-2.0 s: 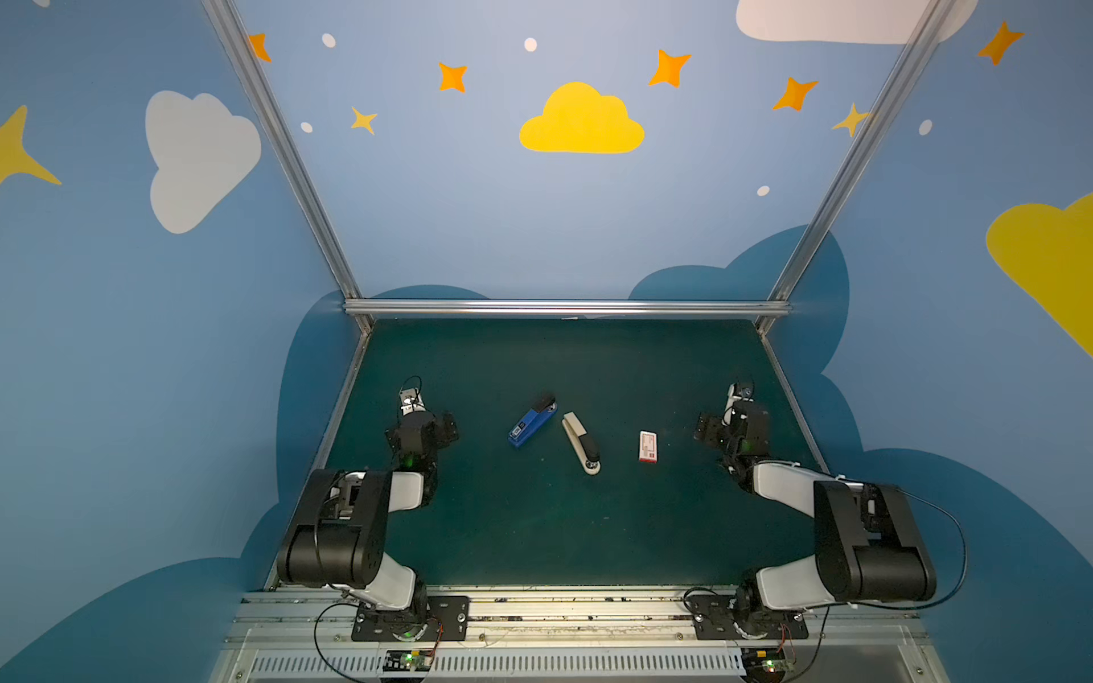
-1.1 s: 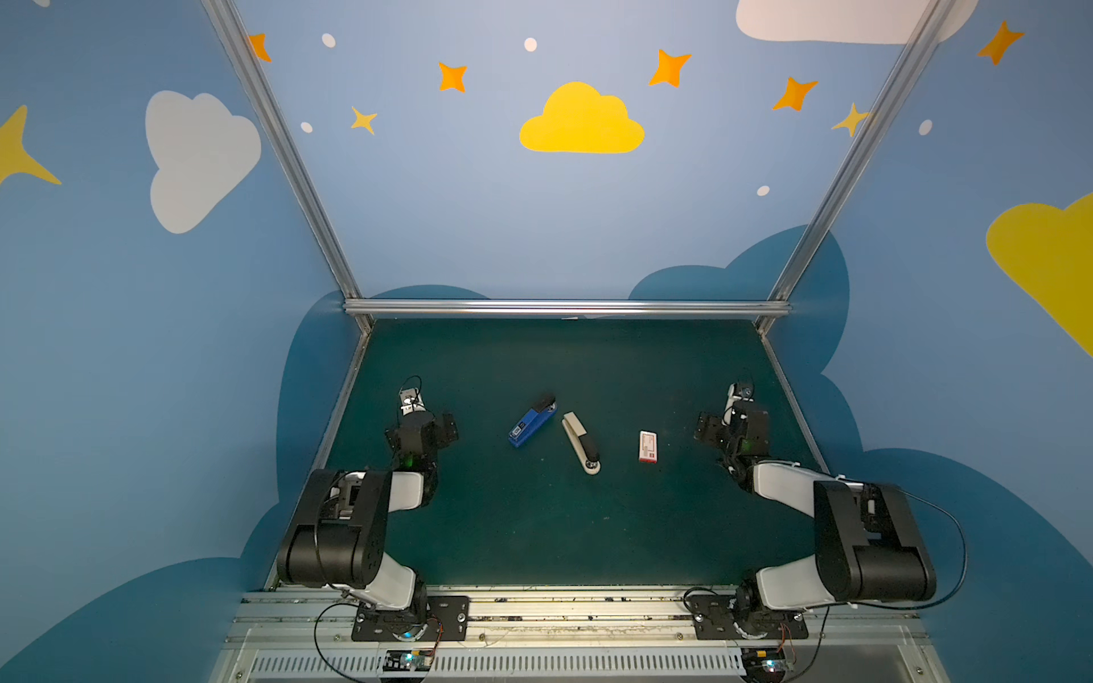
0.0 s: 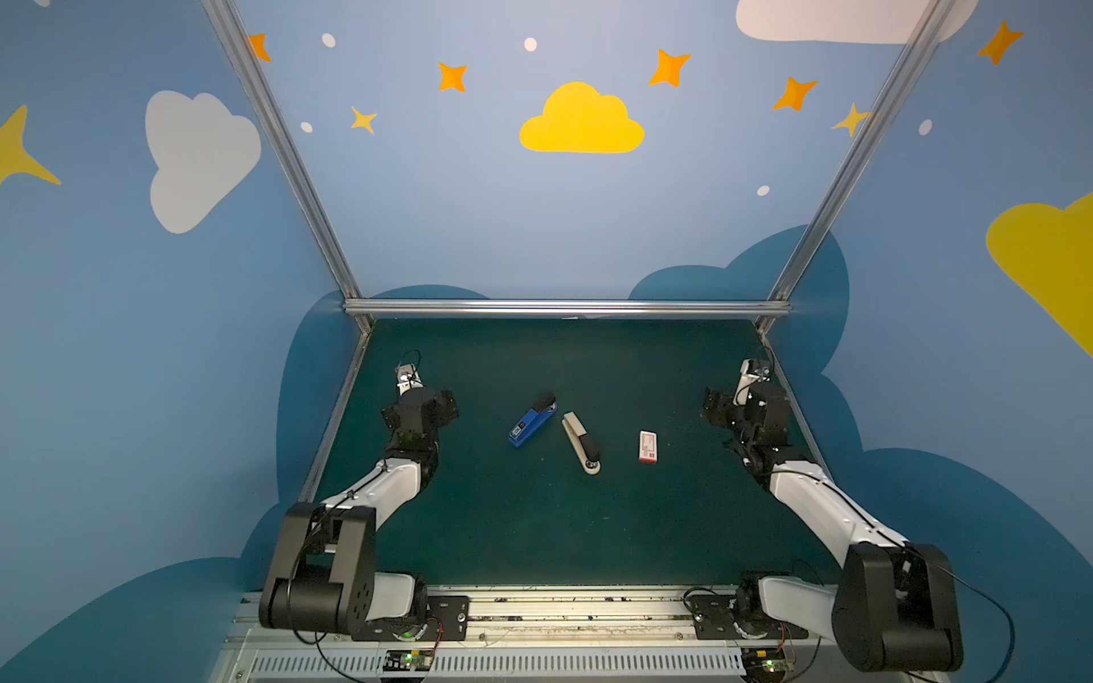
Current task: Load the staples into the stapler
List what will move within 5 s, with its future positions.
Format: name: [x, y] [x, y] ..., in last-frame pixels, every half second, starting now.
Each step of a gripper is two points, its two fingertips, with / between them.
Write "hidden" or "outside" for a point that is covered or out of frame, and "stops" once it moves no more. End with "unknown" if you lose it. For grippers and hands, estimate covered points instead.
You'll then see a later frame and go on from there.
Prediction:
blue stapler: [533, 420] [533, 420] [533, 420] [533, 420] [533, 420] [537, 421] [542, 429] [520, 439] [518, 432] stops
left gripper: [384, 412]/[449, 391] [443, 413]/[472, 404] [505, 458]/[519, 446] [531, 440]/[550, 431] [532, 415]/[555, 417] [535, 408]/[556, 414] [537, 415]/[554, 420] [515, 428]/[532, 433] [513, 421]/[530, 425] stops
right gripper: [702, 413]/[709, 391] [672, 409]/[682, 392] [624, 433]/[633, 416] [604, 446]/[612, 427] [603, 439]/[612, 422] [598, 428]/[607, 411] [584, 407]/[594, 393] [561, 389]/[569, 375] [544, 398]/[551, 384] [539, 399]/[543, 387] [535, 400]/[538, 388]

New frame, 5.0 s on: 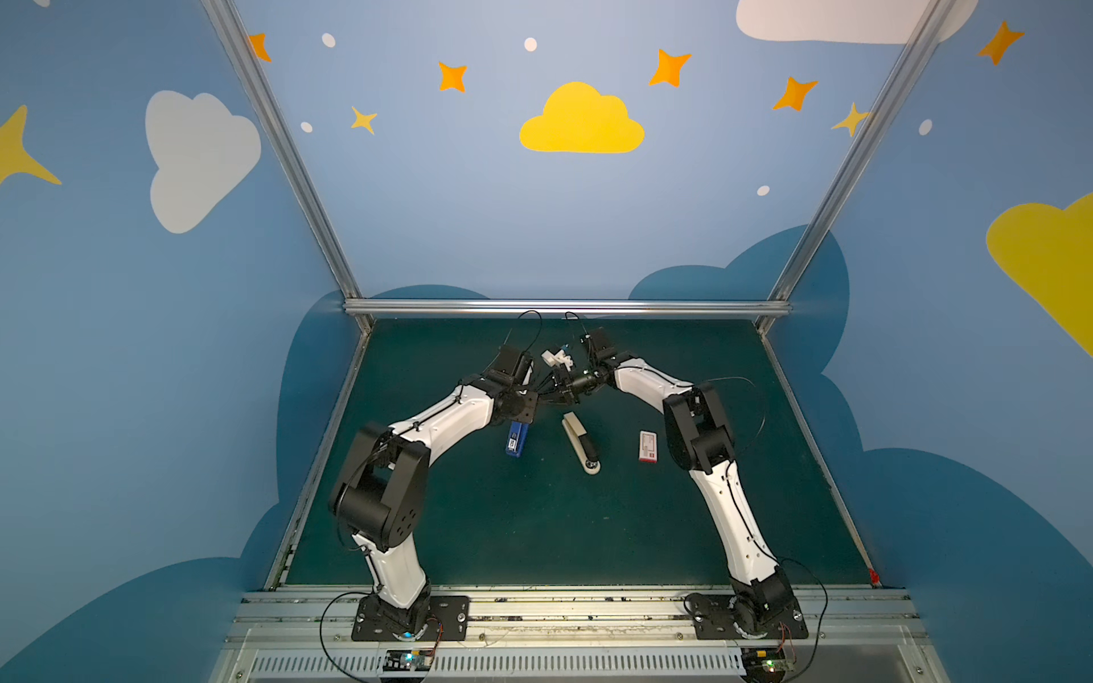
blue stapler: [521, 427] [523, 423] [527, 416] [531, 411] [530, 416] [536, 409] [537, 412] [540, 413] stops
left gripper: [514, 418]/[531, 422] [516, 415]/[533, 418] [513, 423]/[527, 424] [508, 437]/[520, 437] [499, 474]/[513, 474] [498, 493]/[512, 489] [507, 476]/[521, 473] [517, 476]/[531, 470] [529, 473]/[543, 466] [538, 451]/[552, 444] [542, 448]/[555, 441]
right gripper: [535, 400]/[538, 388] [535, 396]/[538, 386] [540, 390]/[542, 381] [545, 386]/[545, 378] [545, 388]/[545, 379] [569, 371]/[567, 363] [569, 378]/[567, 370] [572, 386]/[569, 376] [582, 393]/[579, 381] [591, 389]/[591, 379] [594, 393]/[594, 384]

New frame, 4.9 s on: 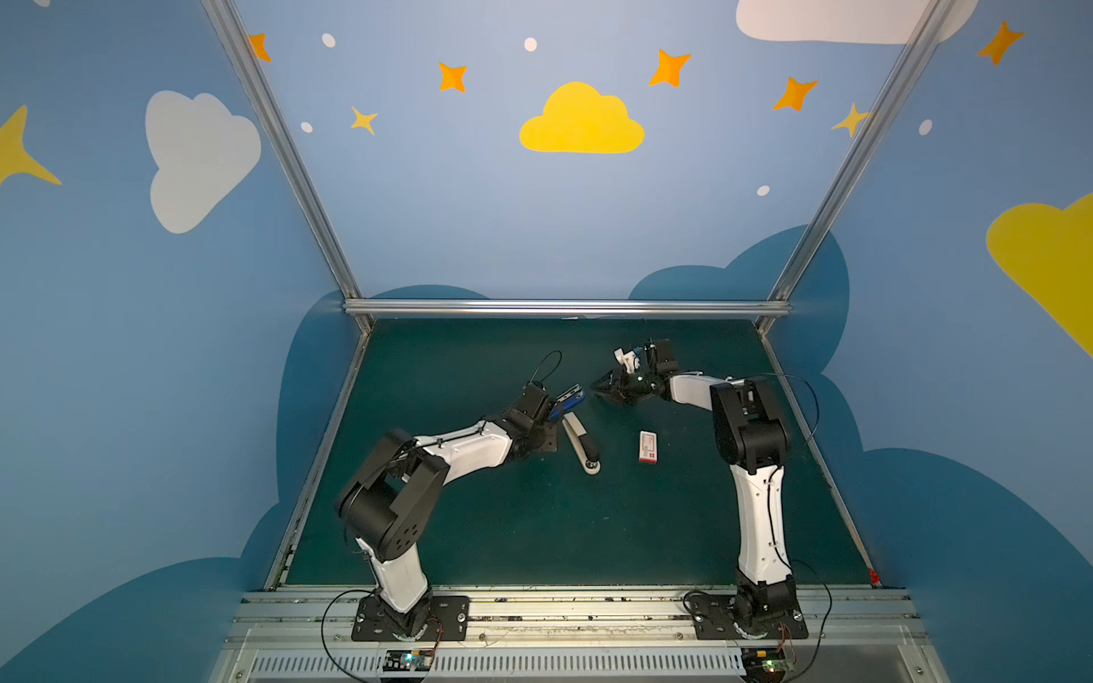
blue stapler: [546, 415] [542, 405] [535, 386] [535, 386] [536, 383] [525, 390] [504, 396] [521, 422] stops
left gripper: [543, 451]/[557, 444] [532, 427]/[546, 420] [523, 394]/[536, 384] [537, 389]/[551, 375] [544, 384]/[559, 368] [522, 390]/[541, 378] [492, 396]/[514, 389] [511, 422]/[531, 422] [512, 425]/[533, 427] [507, 443]/[534, 444] [500, 463]/[528, 460]
right gripper: [593, 393]/[593, 384] [602, 391]/[604, 384] [608, 407]/[610, 400] [607, 409]/[608, 403] [608, 410]/[609, 403] [608, 410]/[610, 403] [608, 410]/[610, 405] [601, 415]/[603, 408] [601, 417]/[603, 410] [605, 435]/[609, 424] [582, 450]/[585, 437]

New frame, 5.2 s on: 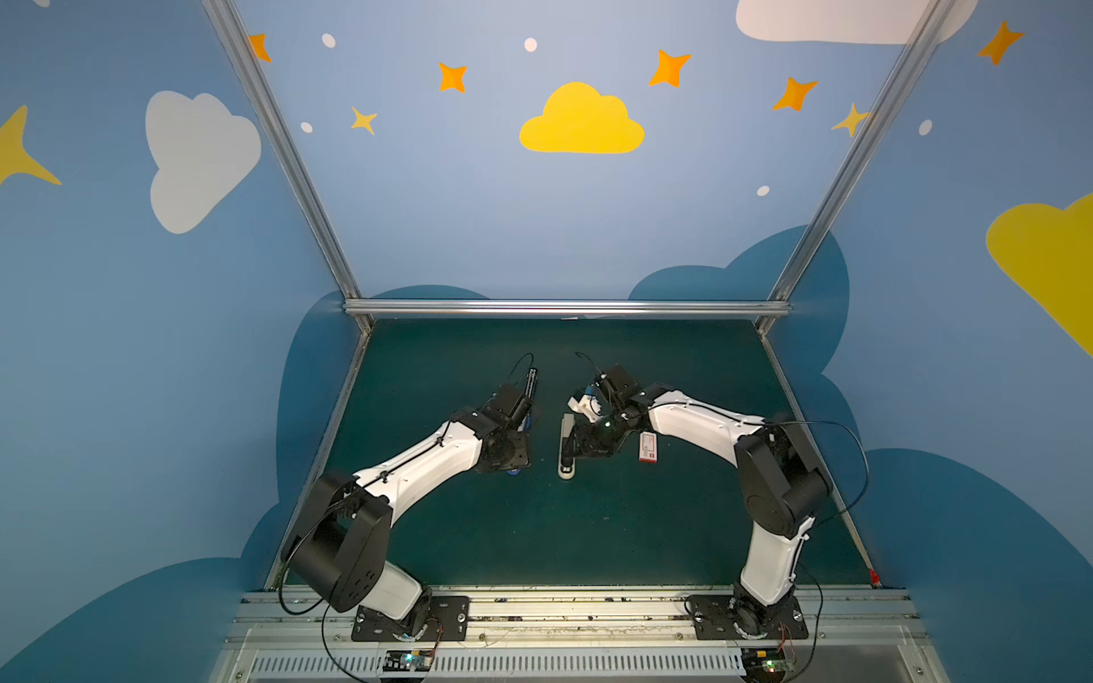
beige and black stapler: [567, 446] [560, 446] [560, 446] [565, 443] [573, 439] [581, 435] [581, 434] [581, 428] [577, 419] stops
left gripper: [497, 470]/[524, 466] [516, 463]/[545, 459] [541, 457]/[569, 457] [552, 452]/[579, 453] [560, 443]/[585, 442] [569, 434]/[591, 431] [568, 428]/[590, 423] [562, 408]/[582, 403] [549, 381]/[567, 373] [537, 371]/[554, 362] [533, 372]/[551, 360]
right gripper: [570, 454]/[572, 441] [580, 458]/[585, 446] [601, 465]/[605, 455] [602, 467]/[605, 457] [599, 463]/[601, 453] stops

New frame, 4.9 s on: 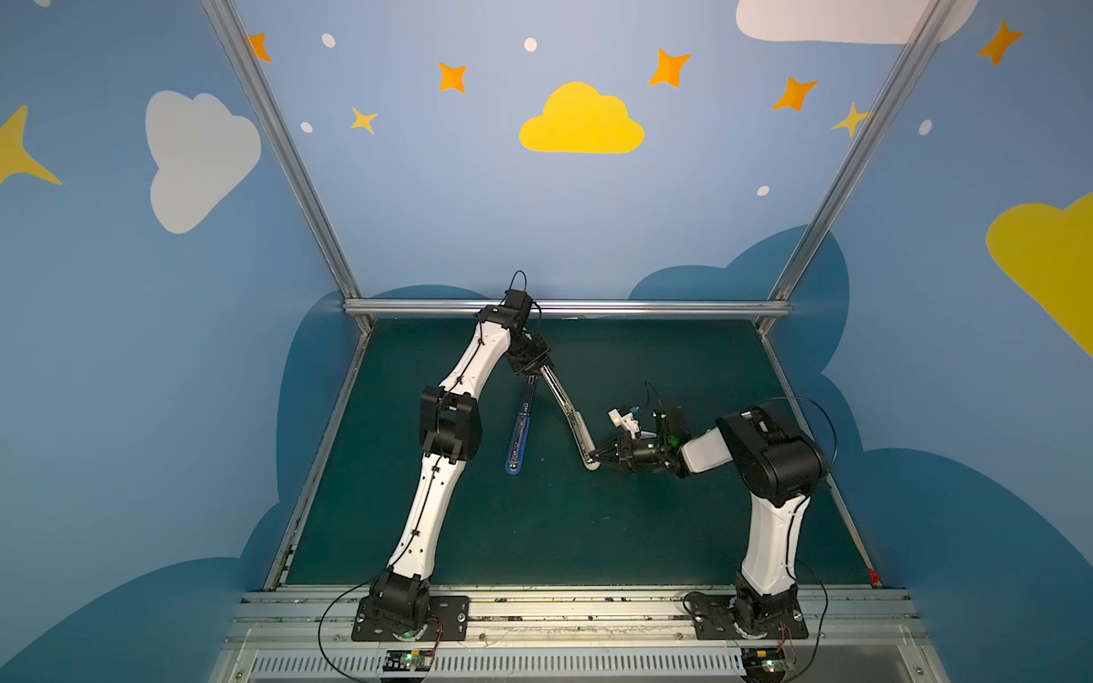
left gripper: [533, 372]/[550, 362] [532, 369]/[557, 353] [525, 365]/[556, 347] [512, 393]/[541, 374] [534, 437]/[563, 421] [557, 457]/[584, 448] [559, 451]/[582, 446] [561, 438]/[582, 438] [547, 440]/[573, 441] [509, 437]/[536, 436] [510, 429]/[533, 428]
right gripper: [591, 459]/[593, 452] [591, 462]/[593, 455] [593, 471]/[595, 463] [587, 473]/[588, 464] [582, 472]/[582, 464] [583, 474]/[583, 465] [591, 481]/[592, 471] [599, 477]/[600, 469] [596, 456]/[599, 447] [583, 436]/[594, 428] [586, 437]/[601, 434]

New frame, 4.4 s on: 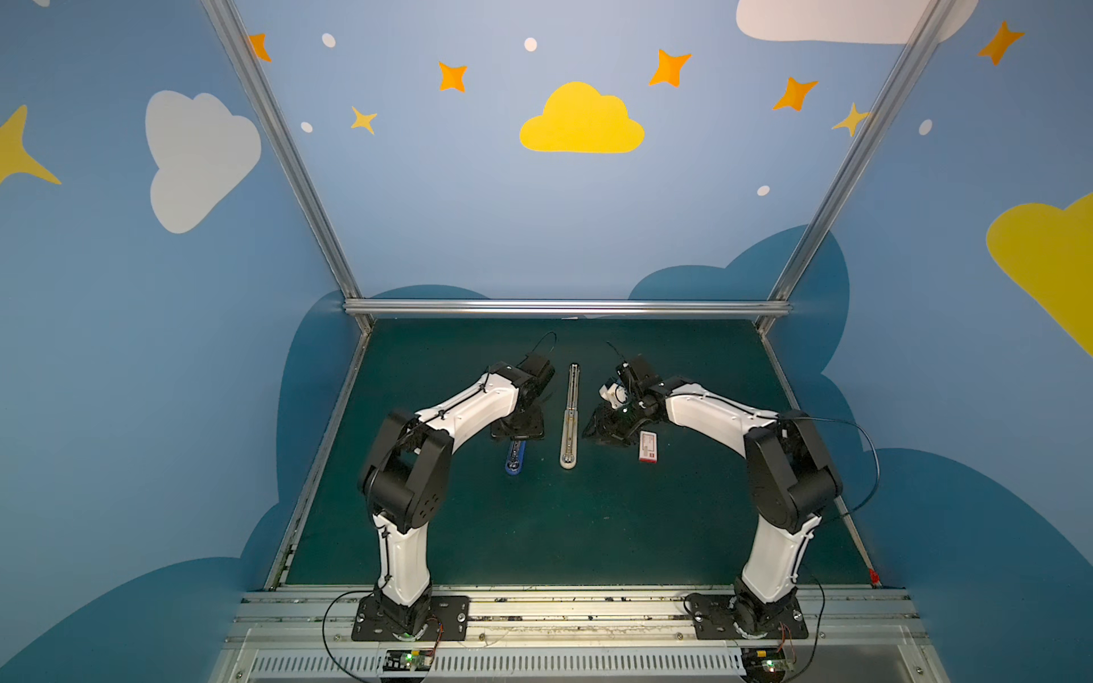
red and white staple box: [647, 446] [647, 446] [647, 446] [647, 446] [647, 446] [647, 447] [632, 452] [623, 455] [608, 466] [576, 482] [577, 482]
left gripper: [509, 439]/[536, 437] [510, 430]/[533, 429] [510, 422]/[531, 421] [508, 423]/[528, 423] [503, 439]/[526, 437] [499, 457]/[525, 451] [498, 460]/[523, 453] [497, 459]/[523, 451] [496, 457]/[519, 446] [497, 454]/[509, 441] [506, 454]/[516, 442]
right gripper: [582, 435]/[593, 427] [585, 437]/[600, 433] [588, 438]/[607, 438] [592, 436]/[614, 439] [628, 431]/[654, 439] [637, 441]/[660, 446] [621, 460]/[644, 460] [611, 464]/[635, 463] [597, 473]/[621, 473] [570, 497]/[591, 499] [572, 504]/[591, 507]

